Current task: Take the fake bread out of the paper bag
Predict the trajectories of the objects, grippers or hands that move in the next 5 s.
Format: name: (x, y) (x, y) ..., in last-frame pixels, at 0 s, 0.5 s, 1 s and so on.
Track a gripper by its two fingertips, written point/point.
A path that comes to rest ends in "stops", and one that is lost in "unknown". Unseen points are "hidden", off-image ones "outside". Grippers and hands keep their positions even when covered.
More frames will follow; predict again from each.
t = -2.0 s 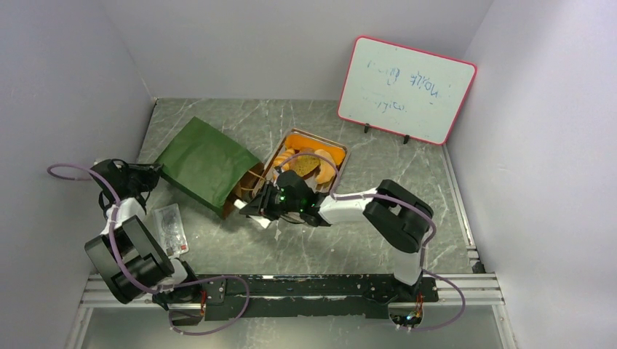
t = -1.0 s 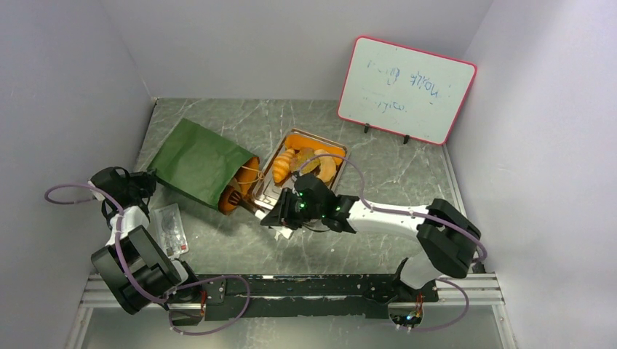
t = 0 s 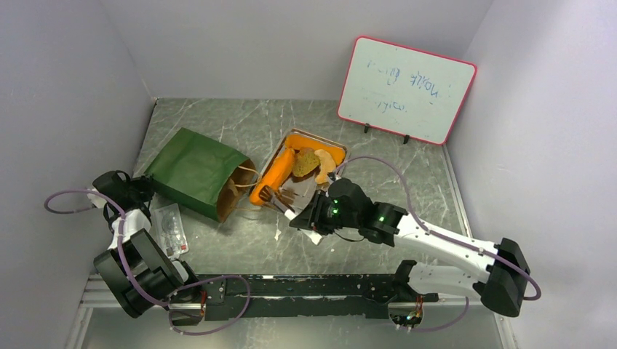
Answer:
long orange baguette: (273, 176) (300, 174) (306, 175) stops
metal tongs: (290, 215) (311, 209) (316, 210) (317, 211) (320, 212) (323, 212) (325, 208) (317, 207) (290, 211) (273, 215) (265, 216)
robot's right gripper: (293, 223)/(298, 225) (317, 217)/(322, 219) (316, 217)/(322, 220) (318, 218)/(326, 222) (320, 219)/(328, 223) (324, 221)/(332, 225) (325, 215)/(333, 219) (322, 213)/(329, 217) (291, 223)/(298, 225) (274, 224)/(281, 226) (269, 224)/(276, 225)

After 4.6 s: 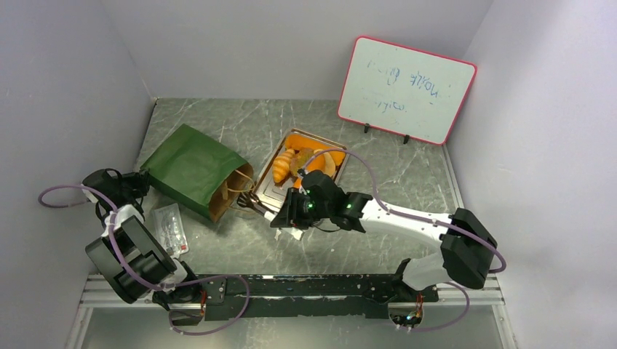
metal tongs: (269, 216) (264, 215) (259, 216) (254, 220) (239, 211) (217, 195) (219, 206) (225, 209) (225, 204) (221, 199) (218, 195)
robot's right gripper: (272, 225)/(279, 226) (268, 224)/(275, 225) (263, 226)/(269, 227) (261, 230)/(267, 230) (240, 215)/(245, 215) (215, 202)/(220, 201) (213, 212)/(219, 210) (228, 216)/(233, 215) (225, 214)/(231, 215) (222, 207)/(228, 209) (216, 199)/(221, 202)

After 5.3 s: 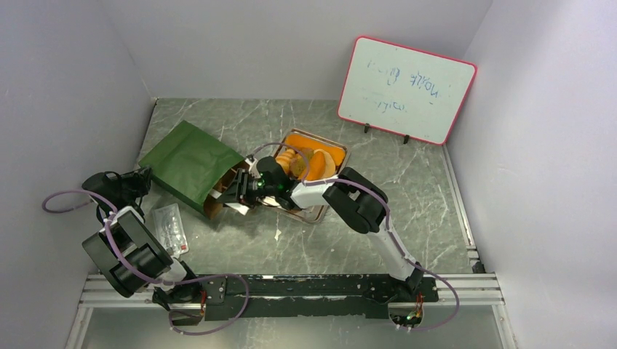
green paper bag: (192, 169) (190, 167) (193, 166) (198, 165) (201, 165) (201, 165) (211, 171) (215, 172) stops
small pale bread roll: hidden hidden hidden hidden hidden hidden hidden (262, 181) (282, 176) (292, 181) (292, 183)
metal tongs: (217, 196) (212, 193) (214, 194) (221, 197) (229, 201) (254, 202) (277, 206) (289, 204) (306, 201) (313, 205) (313, 205)
robot's left gripper: (150, 168)/(149, 167) (151, 169)/(151, 167) (154, 167)/(153, 165) (154, 165)/(154, 164) (154, 162)/(153, 161) (156, 163)/(155, 162) (156, 162)/(155, 161) (154, 156)/(153, 155) (159, 158)/(158, 157) (163, 159)/(163, 157) (168, 165)/(168, 162)
robot's right gripper: (218, 201)/(223, 204) (212, 197)/(218, 201) (206, 196)/(213, 200) (215, 203)/(218, 205) (229, 207)/(233, 208) (257, 210)/(260, 211) (278, 213)/(282, 214) (292, 213)/(297, 213) (310, 210)/(316, 211) (315, 214)/(321, 215) (315, 214)/(323, 215)

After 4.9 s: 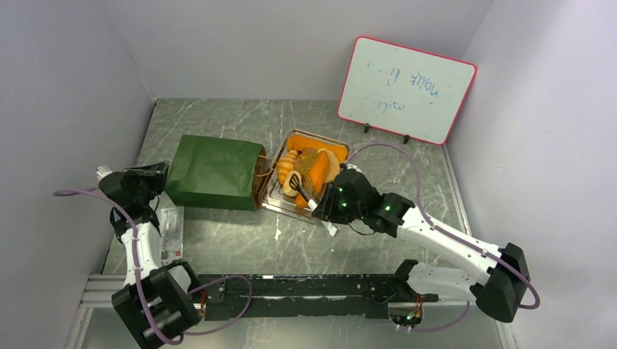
green paper bag: (216, 173) (216, 173) (216, 173) (216, 173) (216, 173) (215, 173) (214, 173) (212, 173) (203, 173) (196, 173) (195, 173)
metal tongs: (313, 205) (314, 202) (325, 197) (349, 188) (369, 184) (377, 184) (377, 185) (375, 187) (373, 189) stops
robot's left gripper: (168, 165)/(168, 162) (168, 165)/(168, 162) (168, 165)/(168, 162) (169, 159)/(170, 154) (214, 149)/(221, 147) (248, 158)/(258, 160) (251, 167)/(263, 171) (246, 167)/(249, 169) (232, 171)/(234, 172) (211, 147)/(213, 147) (224, 159)/(234, 162)
robot's right gripper: (314, 214)/(323, 215) (314, 210)/(323, 212) (312, 206)/(321, 207) (337, 193)/(346, 195) (366, 196)/(376, 200) (371, 192)/(380, 197) (371, 193)/(380, 198) (370, 195)/(379, 200) (368, 197)/(377, 201) (365, 200)/(374, 204) (361, 202)/(370, 206)

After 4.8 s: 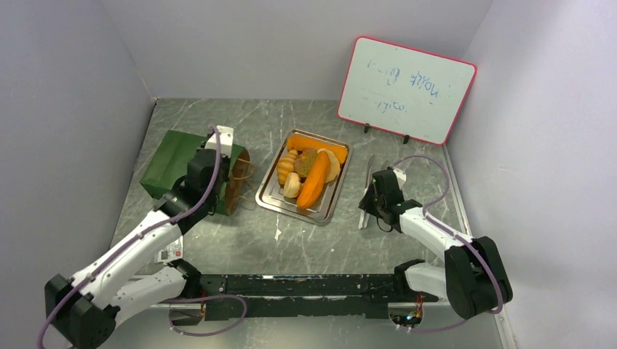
robot's left gripper: (216, 154)/(222, 155) (231, 169)/(243, 174) (222, 172)/(231, 177) (217, 164)/(219, 164) (198, 155)/(200, 156) (215, 161)/(227, 167) (216, 172)/(229, 180) (214, 165)/(227, 172) (215, 165)/(216, 166) (187, 159)/(189, 159) (190, 158)/(192, 158)

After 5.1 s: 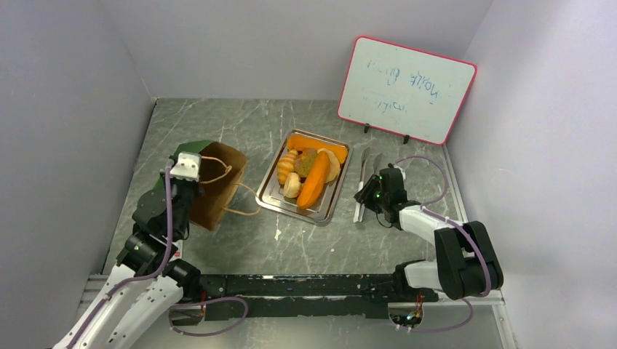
green paper bag: (198, 183) (232, 198) (228, 199) (228, 199) (228, 199) (227, 199) (227, 199) (225, 196) (217, 161) (211, 148) (211, 145)
robot's left gripper: (191, 156)/(194, 157) (204, 156)/(207, 157) (207, 145)/(212, 146) (190, 151)/(198, 150) (183, 167)/(188, 166) (182, 175)/(186, 174) (183, 176)/(187, 175) (183, 179)/(186, 177) (178, 178)/(181, 175) (185, 177)/(188, 174) (193, 176)/(196, 174)
robot's right gripper: (356, 196)/(364, 201) (356, 195)/(364, 200) (353, 192)/(365, 199) (353, 182)/(366, 188) (289, 211)/(304, 210) (256, 213)/(272, 210) (247, 212)/(263, 209) (249, 205)/(251, 205) (230, 170)/(232, 170) (215, 158)/(217, 157) (210, 162)/(211, 161)

